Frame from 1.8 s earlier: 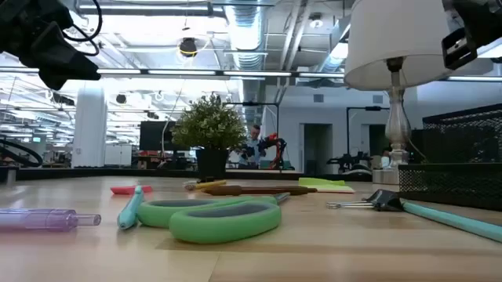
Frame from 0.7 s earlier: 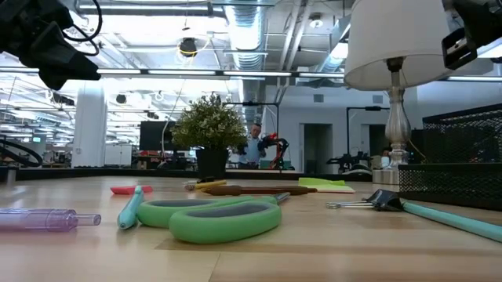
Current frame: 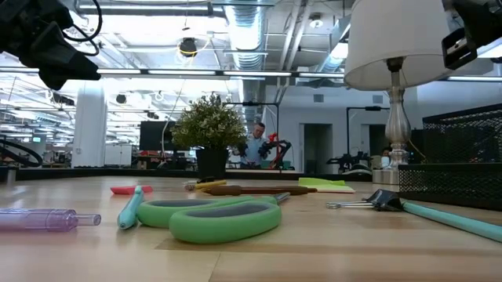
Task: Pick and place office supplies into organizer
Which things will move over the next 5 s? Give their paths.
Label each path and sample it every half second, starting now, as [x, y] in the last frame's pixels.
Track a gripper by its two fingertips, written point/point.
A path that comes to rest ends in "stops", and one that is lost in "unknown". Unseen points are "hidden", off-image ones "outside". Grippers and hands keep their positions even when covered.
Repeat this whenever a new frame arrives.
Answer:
robot's left gripper: [101, 79]/[99, 72] [101, 79]/[99, 72] [101, 79]/[99, 72] [106, 75]/[105, 69] [105, 76]/[104, 70] [111, 68]/[111, 60] [110, 62]/[114, 55] [121, 3]/outside outside outside [139, 26]/[140, 13]
robot's right gripper: outside/[453, 12] outside/[453, 12] outside/[453, 12] outside/[453, 12] outside/[453, 12] outside/[453, 12] outside/[453, 12] outside/[453, 15] outside/[439, 7] outside outside

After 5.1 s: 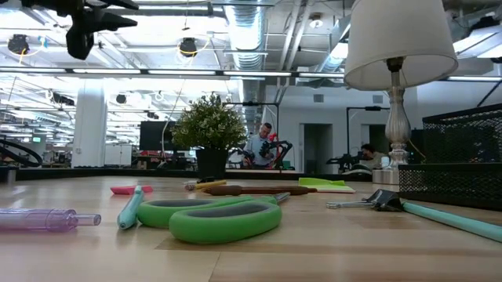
green-handled scissors: [213, 215] [213, 215] [213, 215] [213, 215] [213, 215] [213, 215] [206, 214] [209, 119] [266, 74] [323, 28] [346, 3]
teal pen: [131, 208] [131, 208] [131, 208] [131, 208] [131, 208] [131, 208] [113, 209] [75, 210] stops
translucent purple pen: [44, 220] [44, 220] [44, 220] [44, 220] [44, 220] [44, 220] [34, 222] [4, 234] stops
robot's left gripper: [141, 25]/[142, 12] [153, 38]/[156, 25] outside [181, 72]/[175, 59] [217, 154]/[213, 146] [184, 210]/[180, 211] [170, 240]/[169, 241] [176, 131]/[175, 131] outside outside outside

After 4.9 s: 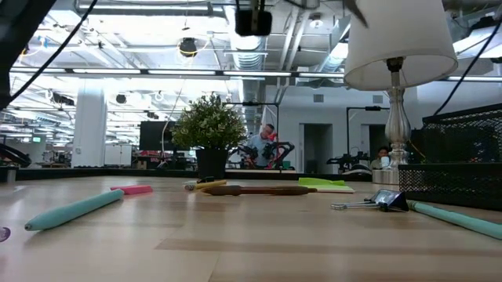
green-handled scissors: [347, 3] [342, 5] [340, 5] [350, 6] [370, 16] [388, 42] [406, 67] [413, 90] [404, 113] [333, 175] [331, 176]
lime green sticky note pad: [325, 186] [325, 186] [325, 186] [325, 186] [325, 186] [325, 186] [325, 186] [325, 186] [325, 186] [307, 184] [304, 184]
robot's left gripper: outside outside outside outside outside outside outside outside outside outside [282, 17]/[283, 6]
robot's right gripper: outside outside outside outside outside outside [392, 55]/[393, 56] [391, 75]/[393, 76] [389, 74]/[393, 77] [396, 86]/[396, 86] outside

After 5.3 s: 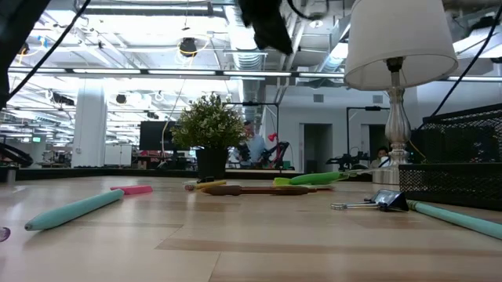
green-handled scissors: [329, 177] [329, 177] [329, 177] [314, 184] [309, 183] [331, 81] [365, 23] [386, 39] [396, 50] [395, 55] [397, 59]
lime green sticky note pad: [302, 184] [302, 184] [302, 184] [291, 183] [290, 183] [285, 183] stops
robot's left gripper: [293, 58]/[292, 52] [311, 117]/[309, 116] [309, 172]/[308, 174] [309, 186]/[308, 188] [299, 186]/[299, 186] [307, 81]/[307, 82] [339, 25]/[338, 26] [373, 31]/[373, 32] [371, 48]/[370, 50] [365, 57]/[364, 58] [365, 62]/[365, 63]

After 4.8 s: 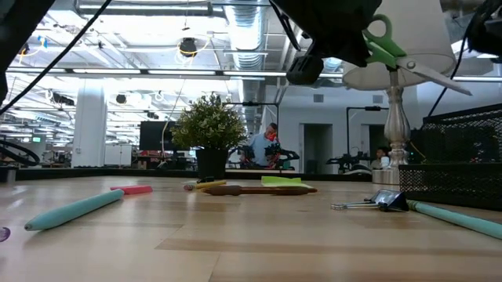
green-handled scissors: [398, 57] [395, 62] [376, 78] [358, 95] [339, 111] [337, 117] [335, 123] [338, 128] [340, 132] stops
black mesh organizer: [463, 161] [463, 161] [440, 163] [417, 166] [395, 169] [392, 169] stops
black binder clip: [378, 202] [378, 202] [375, 202] [371, 203] stops
robot's left gripper: [367, 59]/[367, 60] [364, 64]/[363, 65] [363, 69]/[363, 70] [344, 94]/[343, 95] [318, 105]/[317, 106] [324, 98]/[322, 100] [321, 106]/[315, 111] [336, 83]/[330, 90] [291, 85]/[292, 82] [202, 76]/[198, 72] [223, 19]/[222, 14]
robot's right gripper: outside outside outside [427, 160]/[427, 160] [359, 142]/[359, 142] [364, 118]/[364, 118] [397, 57]/[397, 57] [396, 22]/[396, 22] [399, 4]/[399, 4] outside [394, 4]/[394, 4]

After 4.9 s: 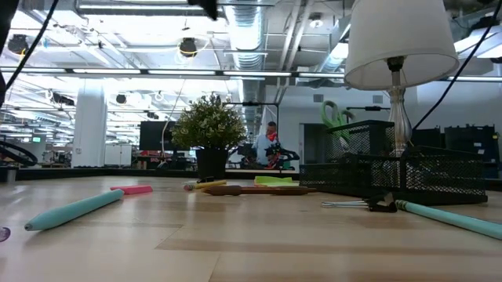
brown pen: [259, 190] [259, 190] [259, 190] [259, 190] [259, 190] [261, 190] [278, 133] [310, 65] [330, 96] [346, 112] [353, 128]
robot's left gripper: [217, 20]/[217, 15] [182, 58]/[179, 52] [225, 57]/[225, 45] [230, 155]/[228, 142] [227, 187]/[227, 186] [234, 199]/[235, 200] [245, 143]/[245, 143] [289, 46]/[289, 47] [320, 81]/[318, 82] [328, 91]/[325, 93] [336, 89]/[332, 92]
robot's right gripper: [397, 1]/[397, 1] [393, 3]/[393, 3] [379, 12]/[379, 12] [365, 9]/[365, 9] [364, 9]/[364, 9] [365, 10]/[365, 10] [365, 10]/[365, 10] outside outside outside outside

